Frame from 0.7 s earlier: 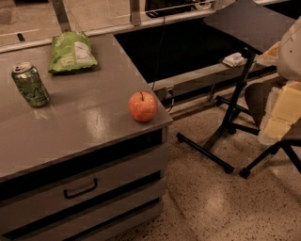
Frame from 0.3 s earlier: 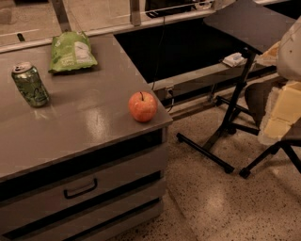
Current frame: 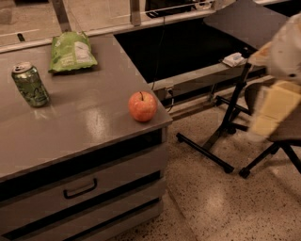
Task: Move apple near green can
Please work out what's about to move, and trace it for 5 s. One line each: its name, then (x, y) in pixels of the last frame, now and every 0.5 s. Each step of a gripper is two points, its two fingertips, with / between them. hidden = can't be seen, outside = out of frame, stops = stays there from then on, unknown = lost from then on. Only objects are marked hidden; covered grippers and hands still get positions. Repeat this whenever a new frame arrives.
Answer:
red apple: (142, 107) (142, 107) (142, 107) (142, 107) (142, 107) (142, 107) (142, 107) (135, 104) (118, 95) (96, 86) (80, 77)
robot gripper: (254, 138)/(249, 60) (187, 126)/(186, 66) (163, 123)/(162, 68) (157, 125)/(154, 71) (148, 127)/(143, 78) (142, 124)/(137, 89) (139, 121)/(134, 95) (132, 117)/(128, 92) (116, 108)/(111, 84) (95, 99)/(90, 75) (80, 91)/(75, 65)

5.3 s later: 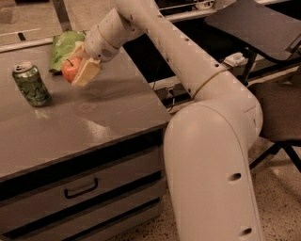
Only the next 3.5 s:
red apple: (75, 71) (72, 76) (68, 81) (65, 84) (64, 85) stops
robot gripper: (75, 85)/(70, 59) (71, 89)/(65, 64) (67, 94)/(61, 69) (64, 97)/(58, 72) (63, 97)/(57, 72) (70, 106)/(59, 66) (74, 106)/(58, 56) (80, 96)/(64, 38)

